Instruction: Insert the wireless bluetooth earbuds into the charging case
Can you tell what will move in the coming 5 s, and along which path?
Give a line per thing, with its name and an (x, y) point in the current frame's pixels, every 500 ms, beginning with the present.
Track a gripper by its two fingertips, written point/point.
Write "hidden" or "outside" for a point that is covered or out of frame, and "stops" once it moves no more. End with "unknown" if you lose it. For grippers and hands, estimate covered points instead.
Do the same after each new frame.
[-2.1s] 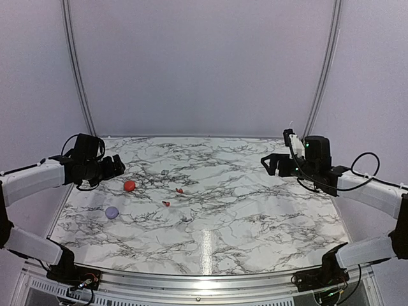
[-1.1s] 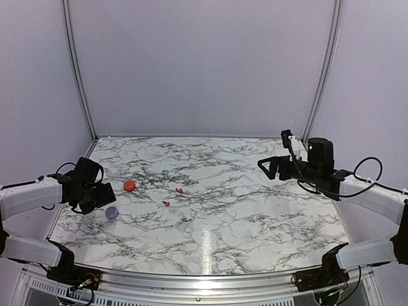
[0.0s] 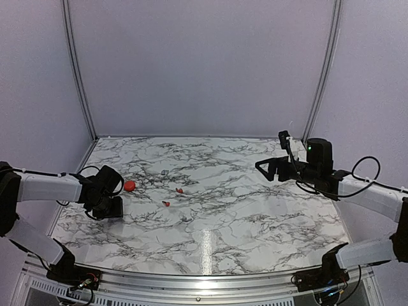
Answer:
purple charging case: hidden hidden (189, 217) (202, 228) (203, 230) (203, 230) (203, 229) (215, 182) (217, 159) (215, 153) (215, 152)
robot's left gripper: (110, 214)/(122, 213) (141, 205)/(153, 209) (192, 209)/(199, 224) (206, 219)/(208, 238) (208, 221)/(209, 240) (207, 220)/(209, 238) (204, 209)/(208, 240) (165, 169)/(187, 197) (192, 162)/(208, 185) (209, 162)/(218, 177) (209, 156)/(216, 166)
robot's right gripper: (255, 165)/(271, 162) (249, 175)/(259, 173) (234, 191)/(238, 191) (213, 215)/(215, 215) (206, 226)/(208, 226) (203, 228)/(204, 228) (204, 227)/(204, 227) (221, 175)/(220, 175) (226, 150)/(225, 147) (220, 153)/(219, 149) (220, 154)/(218, 149)

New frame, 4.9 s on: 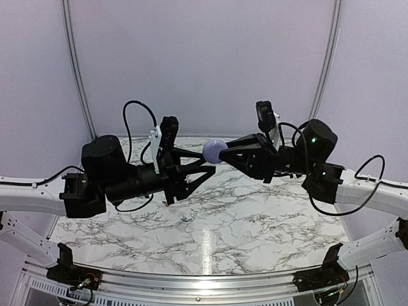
purple charging case: (215, 152) (215, 152) (215, 152) (214, 154) (209, 169) (210, 179) (213, 183) (214, 183) (214, 182) (213, 181) (212, 179)
robot's left gripper: (209, 157)/(216, 169) (210, 154)/(215, 163) (211, 154)/(217, 164) (212, 157)/(216, 162) (205, 174)/(207, 179) (204, 184)/(206, 190) (210, 185)/(212, 190) (211, 185)/(212, 190) (210, 183)/(211, 188) (208, 181)/(210, 188) (200, 170)/(205, 184)
robot's right gripper: (220, 153)/(218, 149) (220, 154)/(218, 149) (220, 154)/(218, 150) (220, 157)/(218, 149) (217, 175)/(213, 161) (217, 190)/(214, 177) (215, 192)/(213, 183) (216, 192)/(213, 183) (215, 190)/(213, 182) (214, 187)/(213, 183) (213, 187)/(213, 182)

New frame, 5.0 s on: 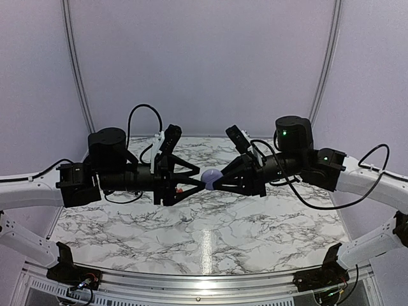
purple charging case: (212, 179) (212, 182) (212, 179) (213, 182) (229, 172) (233, 182) (233, 182) (232, 183) stops
robot's left gripper: (200, 170)/(205, 185) (203, 168)/(210, 181) (201, 165)/(208, 176) (183, 152)/(192, 160) (165, 173)/(175, 176) (158, 183)/(169, 184) (153, 165)/(162, 165) (157, 172)/(164, 173) (159, 172)/(166, 172) (160, 170)/(165, 171) (157, 176)/(160, 177)
robot's right gripper: (213, 186)/(213, 182) (212, 189)/(212, 184) (213, 187)/(212, 182) (213, 190)/(212, 186) (231, 178)/(232, 175) (234, 188)/(235, 185) (234, 189)/(235, 186) (233, 190)/(234, 187) stops

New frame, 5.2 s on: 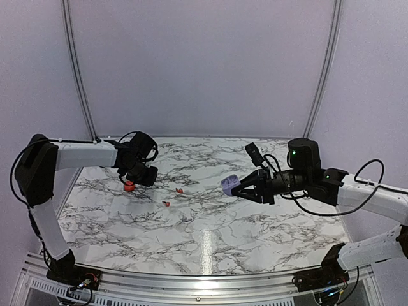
purple earbud: hidden hidden hidden (152, 226) (152, 226) (152, 226) (153, 226) (154, 225) (154, 224) (157, 224) (160, 219)
robot's left gripper: (150, 182)/(153, 182) (147, 218)/(150, 219) (150, 226)/(155, 228) (142, 225)/(153, 229) (138, 223)/(147, 227) (144, 227)/(153, 232) (149, 227)/(155, 231) (151, 226)/(156, 229) (151, 225)/(155, 228) (155, 224)/(159, 226) (155, 224)/(158, 226)

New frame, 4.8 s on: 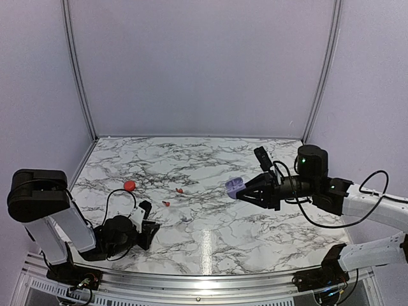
purple charging case: (235, 187) (230, 191) (229, 180) (221, 192) (217, 201) (212, 201) (211, 200) (211, 201) (210, 201) (210, 202) (212, 197)
purple earbud: (159, 223) (163, 209) (176, 197) (186, 201) (193, 209) (205, 201) hidden hidden hidden hidden hidden
robot's left gripper: (156, 224)/(159, 226) (158, 210)/(161, 212) (171, 197)/(174, 201) (182, 198)/(185, 203) (191, 207)/(192, 213) (196, 204)/(198, 210) (199, 202)/(201, 208) (201, 202)/(203, 209) (203, 204)/(205, 210) (205, 204)/(207, 213) (205, 203)/(209, 219)
robot's right gripper: (237, 195)/(237, 191) (232, 200)/(232, 195) (230, 189)/(231, 183) (222, 202)/(223, 195) (220, 212)/(219, 204) (214, 212)/(214, 204) stops

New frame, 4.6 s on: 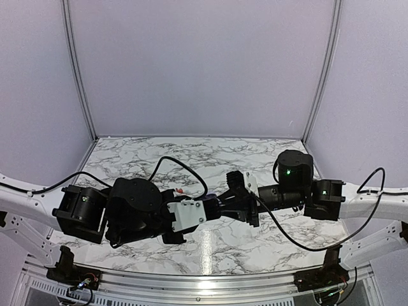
purple charging case: (210, 202) (212, 197) (214, 191) (216, 185) stops
robot's left gripper: (205, 205)/(208, 215) (204, 201)/(208, 219) (186, 185)/(196, 213) (187, 167)/(203, 190) (198, 171)/(214, 194) (200, 174)/(214, 196) (201, 175)/(216, 196) (198, 173)/(213, 194) (195, 177)/(206, 199) (197, 182)/(201, 192) (206, 186)/(209, 193)
robot's right gripper: (211, 212)/(211, 204) (212, 211)/(212, 204) (216, 203)/(216, 196) (217, 195)/(217, 188) stops

